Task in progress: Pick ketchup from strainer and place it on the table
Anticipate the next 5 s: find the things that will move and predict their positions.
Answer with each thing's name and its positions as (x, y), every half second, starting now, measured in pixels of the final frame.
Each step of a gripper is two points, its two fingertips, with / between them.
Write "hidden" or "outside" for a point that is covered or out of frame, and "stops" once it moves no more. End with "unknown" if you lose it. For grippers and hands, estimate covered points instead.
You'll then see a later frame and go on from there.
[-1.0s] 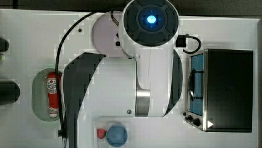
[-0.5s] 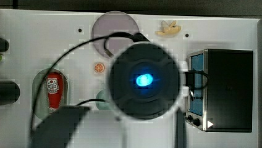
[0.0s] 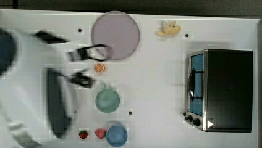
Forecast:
red ketchup bottle: hidden (54, 94) (54, 94) (54, 93) (54, 92) (53, 91) (65, 82) (82, 70) (99, 57) hidden (145, 74)
gripper: (86, 80)/(60, 70) (41, 104)/(18, 104) (42, 96)/(21, 97) (61, 95)/(43, 96) (63, 97)/(47, 97) (61, 95)/(49, 95) (44, 94)/(29, 92) (44, 87)/(28, 84) (91, 65)/(77, 59) (153, 60)/(140, 52) (157, 72)/(144, 67)

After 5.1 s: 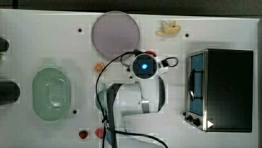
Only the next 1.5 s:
red ketchup bottle: (145, 74) hidden (135, 88) (135, 88)
gripper: (151, 77)/(139, 72) (142, 90)/(128, 85) (147, 84)/(131, 78) (149, 67)/(130, 55)

